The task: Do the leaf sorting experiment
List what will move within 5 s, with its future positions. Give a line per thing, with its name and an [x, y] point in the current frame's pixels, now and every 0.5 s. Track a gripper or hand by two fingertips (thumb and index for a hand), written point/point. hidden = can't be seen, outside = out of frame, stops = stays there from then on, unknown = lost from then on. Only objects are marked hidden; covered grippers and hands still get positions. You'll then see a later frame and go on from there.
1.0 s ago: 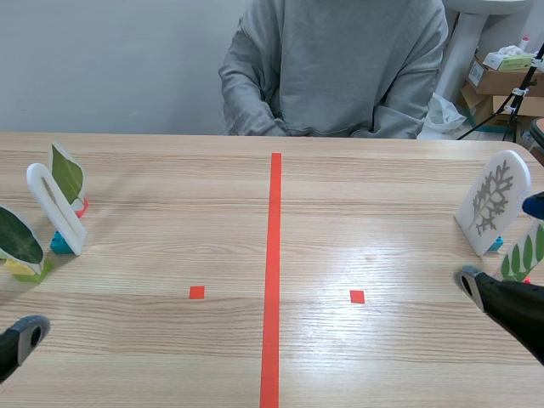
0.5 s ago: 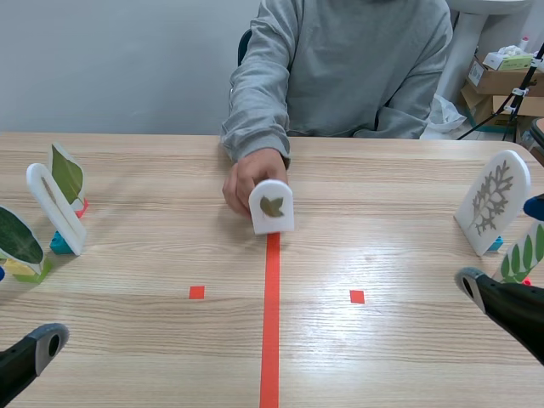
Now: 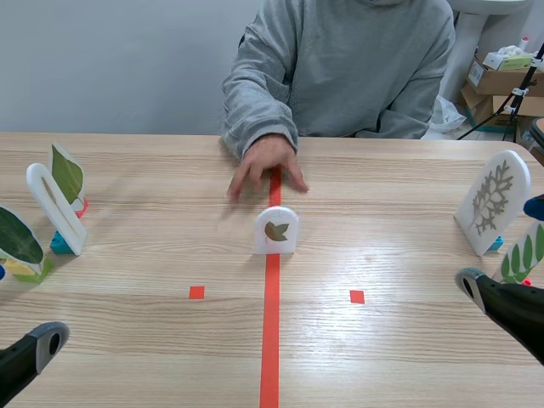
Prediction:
hand on the left: [306, 190]/[258, 188] outside outside outside outside outside outside outside outside [258, 4]/[252, 0] [173, 16]/[160, 23]
hand on the right: outside outside outside outside outside outside outside outside outside [287, 68]/[275, 71] [256, 57]/[241, 85]
robot's left gripper: outside/[48, 333] outside/[48, 332] outside/[48, 332] outside/[48, 332] outside/[48, 332] outside/[51, 330] [133, 277]/[176, 322] [202, 217]/[237, 252] [256, 218]/[291, 255] [270, 228]/[288, 248] [280, 233]/[282, 235]

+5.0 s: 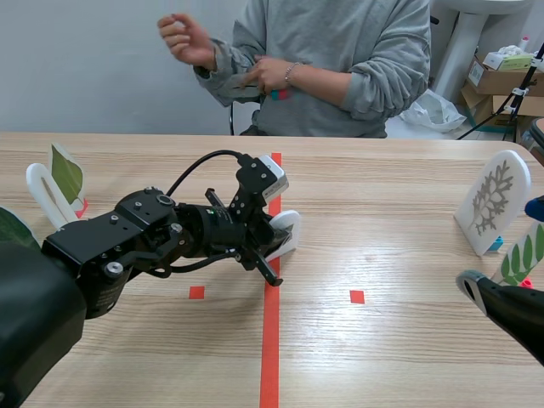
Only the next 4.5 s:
small white arched card with lobed leaf: [280, 235] [296, 229] [183, 254] [64, 244] [55, 256] stops
hand on the left: [173, 16]/[160, 23] [122, 106]/[118, 114] outside outside outside outside outside outside outside outside
hand on the right: [256, 57]/[241, 85] [230, 70]/[231, 92] [247, 61]/[244, 75] [275, 127]/[268, 139] outside outside outside outside outside [320, 131]/[323, 143]
robot's left gripper: [280, 233]/[282, 235] [296, 227]/[297, 228] [179, 250]/[180, 250] [55, 246]/[56, 246] [51, 255]/[53, 255] [36, 255]/[68, 256] [6, 281]/[55, 284] outside [33, 230]/[88, 275] [92, 275]/[146, 318]
robot's right gripper: [469, 275]/[533, 210] [469, 275]/[533, 210] [469, 275]/[533, 210] [468, 263]/[533, 199] [469, 267]/[533, 203] [469, 267]/[533, 203] [470, 271]/[534, 207] [470, 271]/[534, 207] [466, 261]/[531, 199] [467, 265]/[531, 203]

